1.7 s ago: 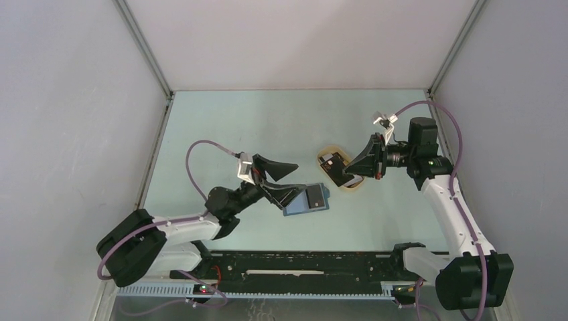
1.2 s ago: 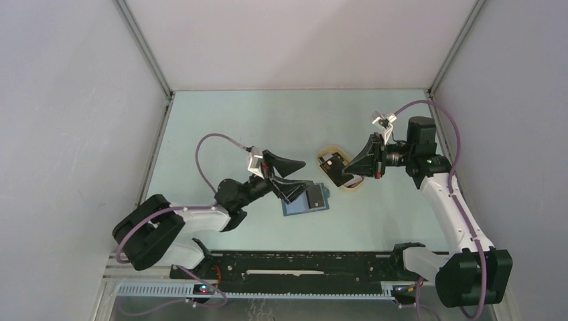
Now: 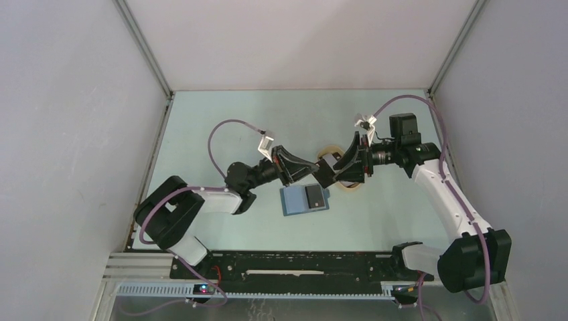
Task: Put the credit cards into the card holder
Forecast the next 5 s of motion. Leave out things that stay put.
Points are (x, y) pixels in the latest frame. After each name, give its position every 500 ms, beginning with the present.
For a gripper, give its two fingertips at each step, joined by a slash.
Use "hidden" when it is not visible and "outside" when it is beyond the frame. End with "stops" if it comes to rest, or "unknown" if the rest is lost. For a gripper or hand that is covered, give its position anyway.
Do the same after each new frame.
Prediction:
black credit card: (325, 174) (322, 185) (320, 192) (317, 191) (314, 191) (312, 195) (313, 195) (318, 191) stops
robot's left gripper: (319, 166)/(319, 166) (317, 182)/(317, 182) (318, 182)/(318, 183) (290, 174)/(297, 175) (279, 193)/(286, 193) (282, 203)/(291, 202) (288, 203)/(294, 203) stops
robot's right gripper: (333, 177)/(333, 167) (327, 187)/(327, 179) (322, 188)/(322, 188) (330, 193)/(330, 193) (314, 187)/(314, 187) (313, 192)/(313, 192) (315, 191)/(315, 191) (321, 188)/(321, 188) (321, 184)/(321, 184) (323, 183)/(323, 183) (321, 187)/(321, 187)

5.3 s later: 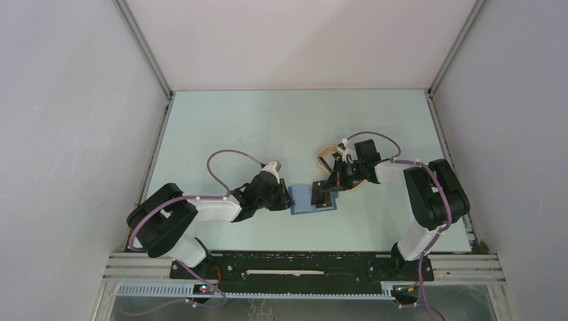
black credit card: (319, 192) (318, 193) (317, 194) (316, 196) (314, 198) (311, 198) (310, 200) (309, 204) (311, 206) (314, 208) (317, 208)
robot's right gripper: (321, 189)/(321, 189) (320, 189)/(320, 189) (319, 190)/(319, 190) (318, 195)/(318, 195) (316, 195)/(316, 195) (312, 195)/(313, 195) (309, 196)/(314, 196) (307, 200)/(314, 199) (305, 204)/(313, 201) (307, 205)/(316, 200) (309, 207)/(318, 201)

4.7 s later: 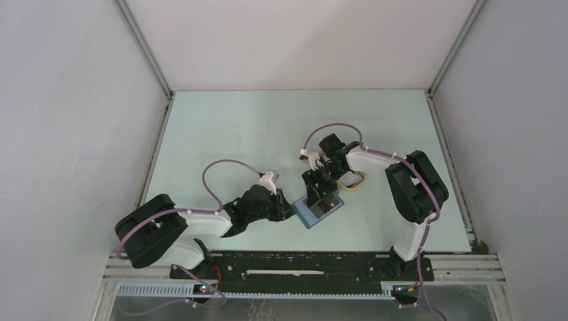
robot's left gripper: (293, 211)/(296, 211) (295, 213)/(298, 213) (298, 211)/(301, 211) (299, 212)/(301, 212) (298, 223)/(300, 223) (300, 222)/(302, 222) (301, 219)/(303, 219) (296, 206)/(299, 207) (286, 190)/(296, 197) (282, 206)/(296, 210) (283, 206)/(293, 209)
robot's right gripper: (309, 206)/(318, 200) (311, 207)/(319, 200) (311, 208)/(317, 202) (311, 207)/(318, 203) (319, 201)/(319, 201) (320, 203)/(320, 203) (319, 204)/(319, 204) (319, 189)/(320, 187) (329, 197)/(329, 186) (331, 227)/(324, 215) (323, 229)/(314, 216)

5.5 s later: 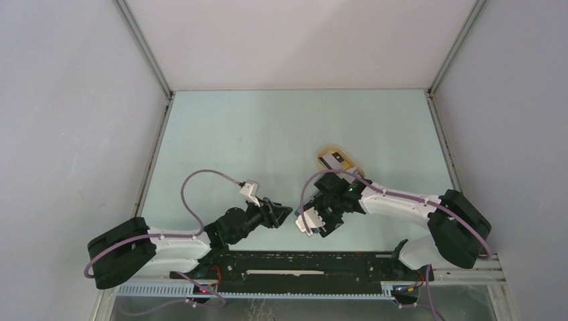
robot's left gripper: (281, 204)/(291, 207) (283, 203)/(292, 207) (285, 204)/(293, 207) (294, 210)/(300, 210) (301, 205)/(307, 203) (302, 201)/(308, 199) (306, 198)/(311, 196) (309, 197)/(313, 195) (326, 190)/(332, 188) (316, 172)/(323, 174) (298, 133)/(318, 144)
robot's right gripper: (324, 226)/(314, 212) (322, 224)/(314, 210) (320, 220)/(314, 208) (319, 217)/(315, 206) (320, 215)/(316, 205) (320, 214)/(316, 204) (320, 213)/(317, 204) (322, 214)/(318, 200) (333, 187)/(335, 171) (335, 171)/(342, 156) (335, 151)/(341, 149)

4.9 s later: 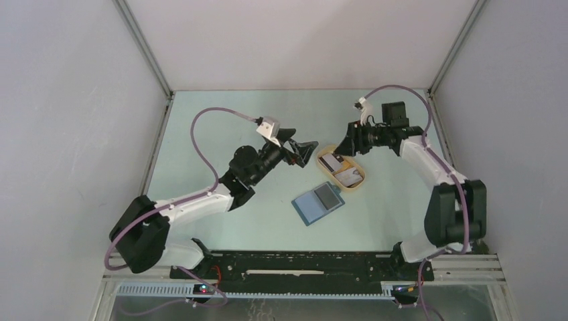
silver card with black stripe: (331, 162) (331, 162) (331, 163) (329, 163) (327, 164) (325, 165) (324, 166) stops
robot's left gripper: (297, 131)/(317, 142) (304, 153)/(320, 163) (303, 156)/(319, 166) (303, 156)/(319, 166) (303, 157)/(319, 167) (304, 157)/(319, 167) (304, 158)/(319, 168) (305, 161)/(319, 169) (308, 160)/(318, 166) (311, 164)/(317, 168) (314, 166)/(316, 167)
robot's right gripper: (335, 152)/(342, 150) (335, 156)/(341, 156) (332, 162)/(340, 162) (331, 163)/(337, 163) (330, 163)/(334, 163) (328, 159)/(333, 160) (326, 161)/(331, 163) (325, 161)/(328, 163) (323, 162)/(325, 163) stops

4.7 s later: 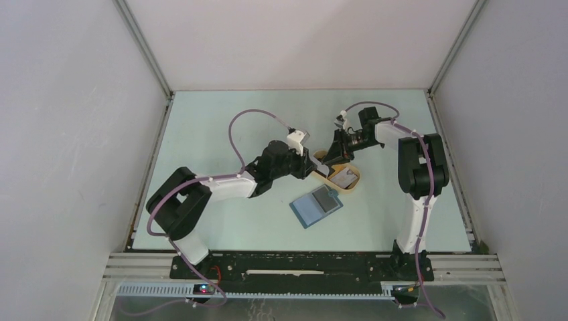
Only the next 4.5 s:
silver card with black stripe: (320, 167) (321, 167) (322, 166) (322, 166) (323, 166) (323, 165) (324, 165) (325, 163) (330, 158) (336, 149)
robot's right gripper: (322, 163)/(324, 164) (320, 167)/(323, 169) (321, 169)/(325, 171) (321, 168)/(326, 170) (324, 166)/(328, 168) (328, 165)/(331, 167) (331, 164)/(334, 165) (333, 163)/(334, 164) (337, 160)/(337, 160) (344, 151)/(344, 151)

